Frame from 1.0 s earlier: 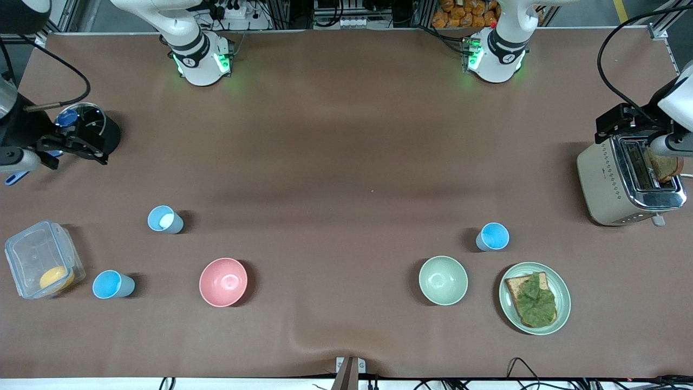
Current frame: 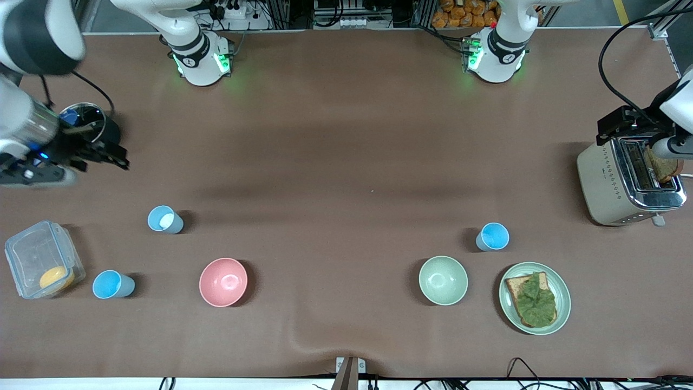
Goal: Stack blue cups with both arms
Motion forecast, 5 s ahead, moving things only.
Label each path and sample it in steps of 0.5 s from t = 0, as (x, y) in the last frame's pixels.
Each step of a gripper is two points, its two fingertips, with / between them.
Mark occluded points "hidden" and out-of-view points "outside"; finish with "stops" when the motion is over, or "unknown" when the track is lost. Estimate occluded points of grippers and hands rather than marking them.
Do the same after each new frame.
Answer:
pale blue cup: (165, 220) (165, 220) (165, 220) (165, 220) (166, 221) (177, 223) (210, 224) (258, 207) (311, 181) (334, 179) (341, 182)
bright blue cup: (493, 236) (493, 236) (493, 236) (493, 236) (493, 236) (493, 236) (493, 235) (501, 234) (519, 233) stops
robot's left gripper: (599, 143)/(646, 145) (601, 160)/(646, 160) (592, 177)/(635, 174) (551, 211)/(587, 209) (523, 234)/(555, 231) (500, 235)/(530, 233) (495, 233)/(514, 232) (507, 237)/(508, 237) (533, 233)/(534, 232) stops
robot's right gripper: (88, 168)/(127, 166) (131, 191)/(164, 189) (152, 210)/(183, 207) (157, 218)/(186, 214) (165, 221)/(183, 217) (179, 222)/(180, 222) (219, 220)/(220, 220) (267, 203)/(268, 203) (323, 175)/(324, 175) (343, 177)/(344, 178) (350, 180)/(351, 180)

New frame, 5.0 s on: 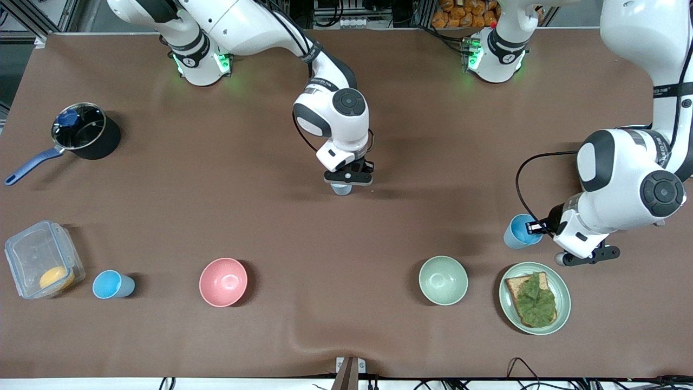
bright blue cup: (522, 232) (521, 232) (517, 231) (471, 216) (425, 201) (382, 187) (353, 178) (346, 174) stops
robot's left gripper: (531, 231)/(533, 231) (530, 231)/(532, 231) (527, 231)/(529, 231) (511, 228)/(512, 228) (451, 212)/(452, 212) (388, 181)/(389, 181) (356, 166)/(357, 165) (355, 166)/(358, 166) (343, 173)/(367, 168) (416, 217)/(448, 205) (518, 192)/(557, 184)
robot's right gripper: (350, 180)/(351, 180) (354, 178)/(355, 178) (350, 178)/(366, 180) (309, 168)/(343, 172) (199, 152)/(241, 151) (81, 157)/(124, 151) (61, 155)/(106, 150) (63, 155)/(107, 150) (58, 155)/(102, 150) stops

